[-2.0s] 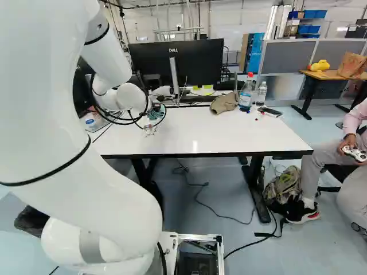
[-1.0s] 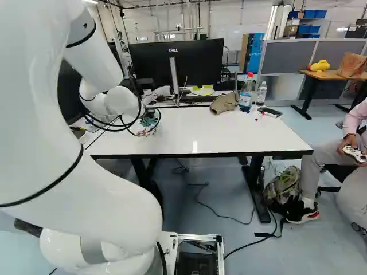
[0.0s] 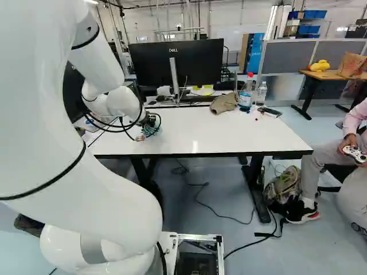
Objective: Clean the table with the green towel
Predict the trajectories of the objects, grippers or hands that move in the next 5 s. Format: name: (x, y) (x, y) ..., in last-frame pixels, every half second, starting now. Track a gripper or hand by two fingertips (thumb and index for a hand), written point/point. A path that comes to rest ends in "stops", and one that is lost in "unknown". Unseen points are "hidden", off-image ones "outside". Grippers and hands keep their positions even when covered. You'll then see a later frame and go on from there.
green towel: (149, 128) (150, 130) (151, 132) (151, 133) (152, 132) (156, 127) (157, 124) (154, 122) (149, 124) (146, 128) (143, 131)
robot's right gripper: (151, 128)/(155, 128) (153, 133)/(156, 133) (153, 134)/(156, 134) (153, 134)/(156, 134) (154, 134)/(158, 133) (158, 129)/(161, 129) (160, 125)/(163, 125) (155, 123)/(158, 123) (148, 125)/(151, 125) (141, 129)/(145, 129) (141, 133)/(145, 133)

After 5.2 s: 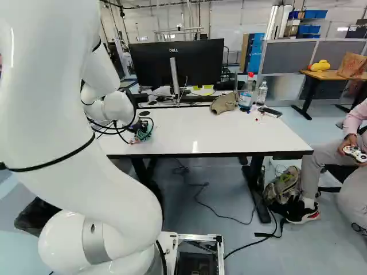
green towel: (142, 133) (149, 133) (154, 128) (157, 124) (155, 121) (151, 124) (147, 127) (149, 131) (153, 129) (158, 125) (166, 123)
robot's right gripper: (143, 134)/(147, 134) (151, 134)/(154, 133) (157, 129)/(160, 129) (160, 125)/(163, 125) (156, 123)/(159, 122) (150, 125)/(154, 125) (148, 129)/(151, 129) (150, 133)/(153, 132) (152, 132)/(156, 132) (159, 127)/(162, 127) (168, 124)/(171, 124)

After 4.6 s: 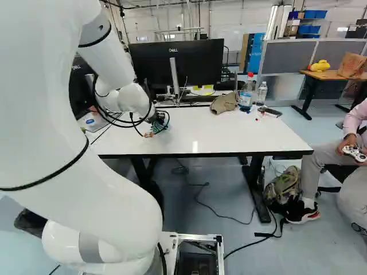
green towel: (159, 124) (166, 123) (166, 123) (162, 118) (156, 115) (148, 115) (143, 117) (140, 120) (139, 123) (140, 126) (140, 127)
robot's right gripper: (160, 125)/(164, 125) (168, 124)/(171, 124) (168, 124)/(171, 124) (166, 118)/(169, 118) (158, 116)/(161, 116) (150, 115)/(153, 115) (143, 115)/(146, 115) (140, 121)/(143, 120) (140, 126)/(143, 126) stops

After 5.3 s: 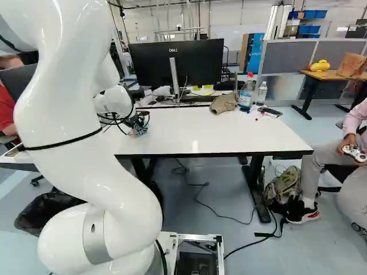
green towel: (139, 128) (145, 128) (152, 127) (158, 124) (159, 122) (154, 121) (146, 122) (143, 125) (147, 126) (154, 126) (161, 124)
robot's right gripper: (140, 129)/(144, 129) (146, 130)/(149, 129) (154, 129)/(157, 129) (161, 126)/(164, 126) (162, 123)/(165, 123) (155, 123)/(158, 123) (147, 124)/(150, 123) (142, 127)/(145, 127) (147, 128)/(150, 128) (155, 128)/(158, 128) (162, 126)/(165, 126)

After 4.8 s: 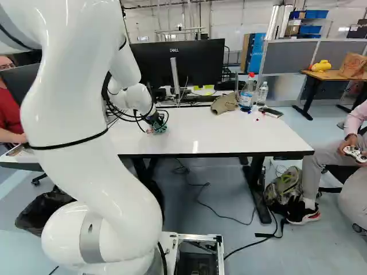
green towel: (158, 126) (161, 122) (157, 121) (151, 122) (146, 125) (149, 129) (153, 127) (157, 125) (161, 123) (163, 121) (165, 119)
hand of person in red: (29, 135)/(34, 137) (31, 134)/(36, 136) (28, 137)/(32, 141) (25, 138)/(28, 143) (24, 136)/(27, 141) outside outside outside outside outside outside
robot's right gripper: (160, 127)/(163, 127) (163, 124)/(166, 123) (158, 122)/(161, 122) (151, 124)/(154, 124) (146, 128)/(149, 128) (150, 130)/(154, 130) (158, 130)/(161, 130) (163, 130)/(167, 130) (162, 125)/(166, 125) (161, 120)/(165, 119) (162, 119)/(165, 119)

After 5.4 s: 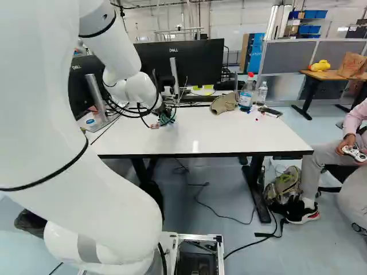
green towel: (166, 117) (175, 116) (184, 115) (192, 113) (196, 112) (196, 114) (195, 121) stops
robot's right gripper: (168, 119)/(171, 119) (177, 117)/(180, 118) (186, 116)/(189, 116) (194, 113)/(197, 113) (197, 112)/(200, 112) (197, 112)/(200, 112) (188, 110)/(208, 112) (188, 110)/(208, 112) (186, 110)/(207, 113) (177, 112)/(198, 113) (169, 114)/(191, 116)

